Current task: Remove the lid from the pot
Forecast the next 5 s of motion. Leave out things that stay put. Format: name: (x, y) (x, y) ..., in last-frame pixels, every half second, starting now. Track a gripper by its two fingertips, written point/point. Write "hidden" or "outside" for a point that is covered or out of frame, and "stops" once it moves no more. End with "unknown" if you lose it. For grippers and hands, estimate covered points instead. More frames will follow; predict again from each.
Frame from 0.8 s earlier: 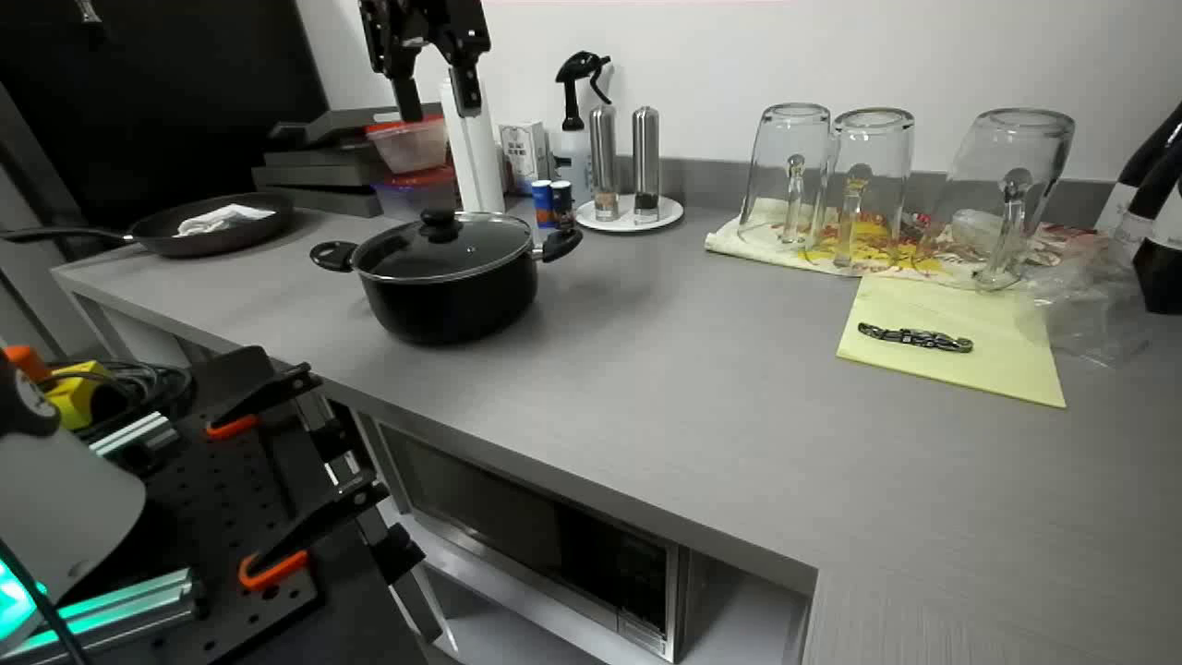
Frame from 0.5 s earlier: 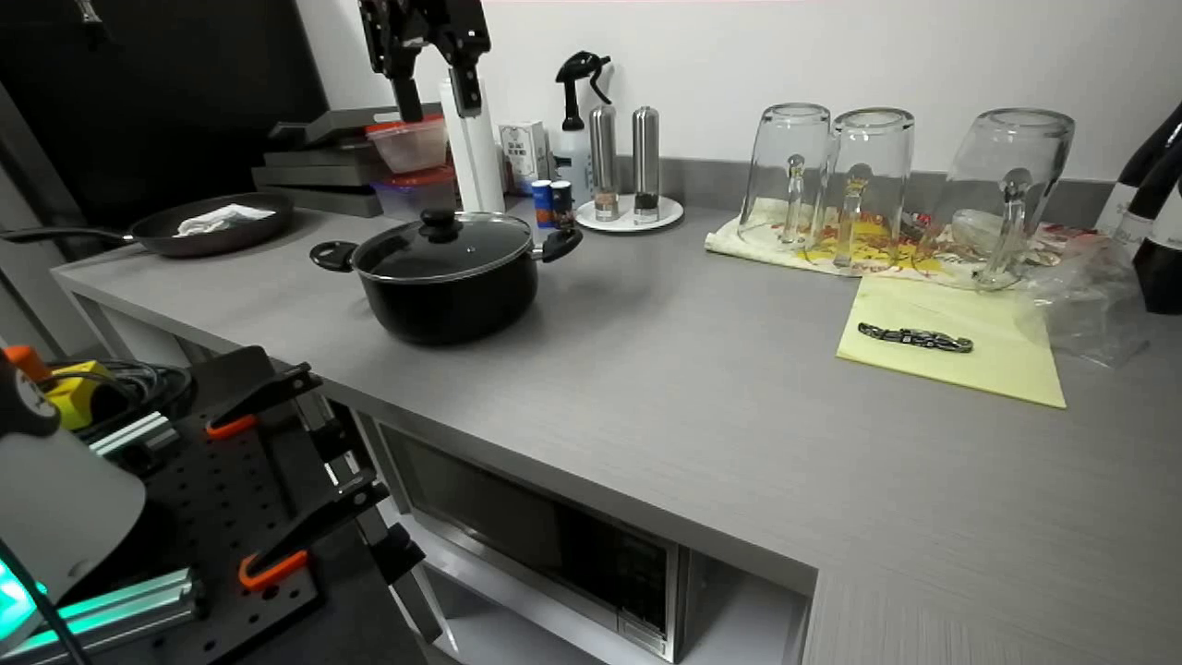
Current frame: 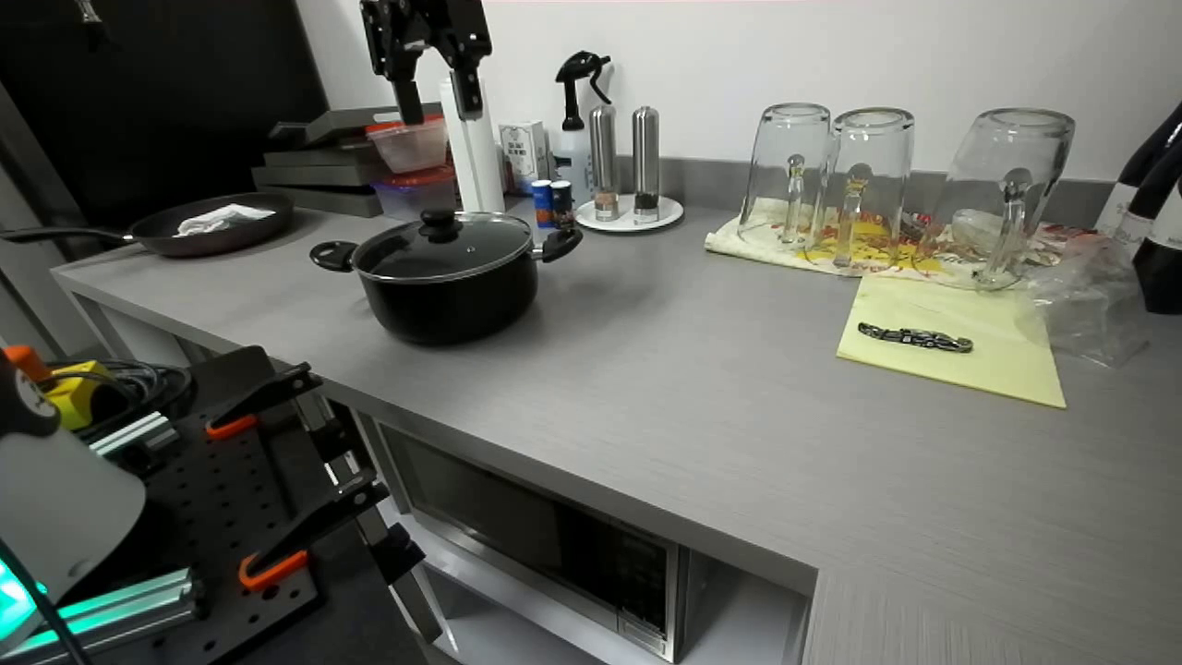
glass lid with black knob: (443, 246) (443, 246) (443, 246) (443, 246) (443, 246) (443, 246) (443, 246) (443, 246) (449, 238) (455, 229) (466, 221)
gripper: (470, 122)/(418, 127) (477, 137)/(422, 140) (487, 152)/(430, 154) (476, 165)/(418, 165) (464, 182)/(405, 178) (462, 203)/(404, 198) (463, 212)/(406, 206) (464, 218)/(407, 212) (454, 223)/(424, 219) (456, 221)/(426, 217) (474, 193)/(444, 191)

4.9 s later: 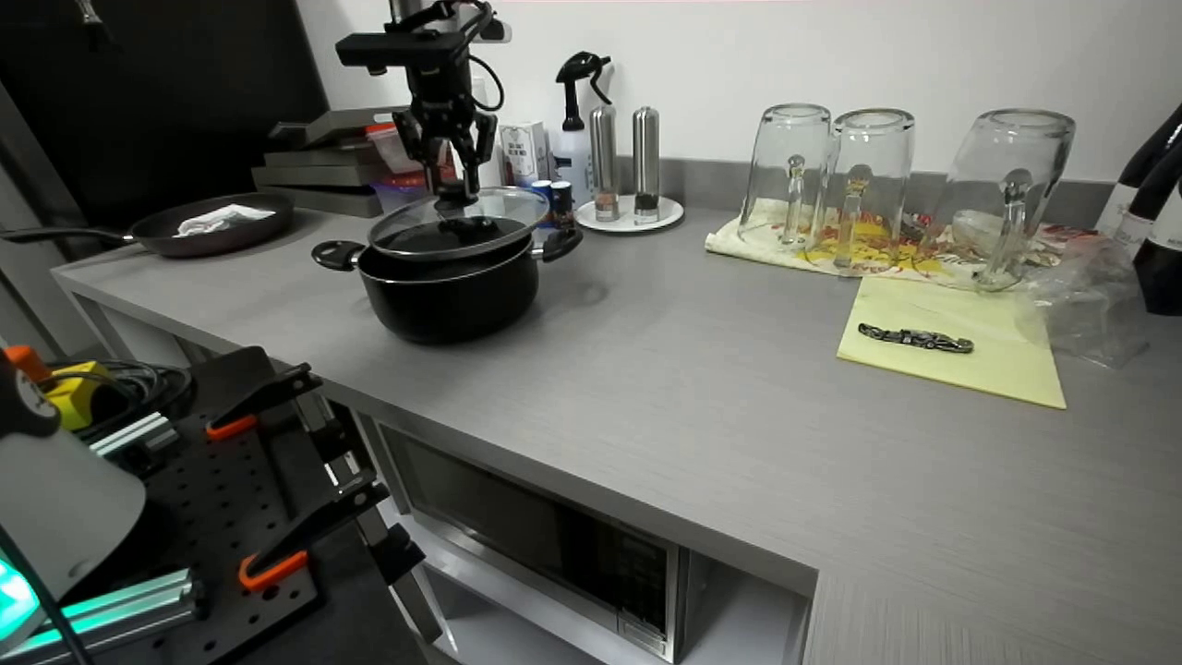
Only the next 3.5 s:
glass lid with black knob: (460, 222) (508, 215) (549, 248) (589, 285) (630, 321) (636, 332) (643, 343) (648, 351)
gripper: (470, 196)/(440, 194) (518, 186)/(487, 184) (580, 198)/(550, 191) (633, 229)/(605, 216) (638, 295)/(617, 277) (645, 325)/(625, 307) (652, 330)/(631, 312) (654, 330)/(630, 309)

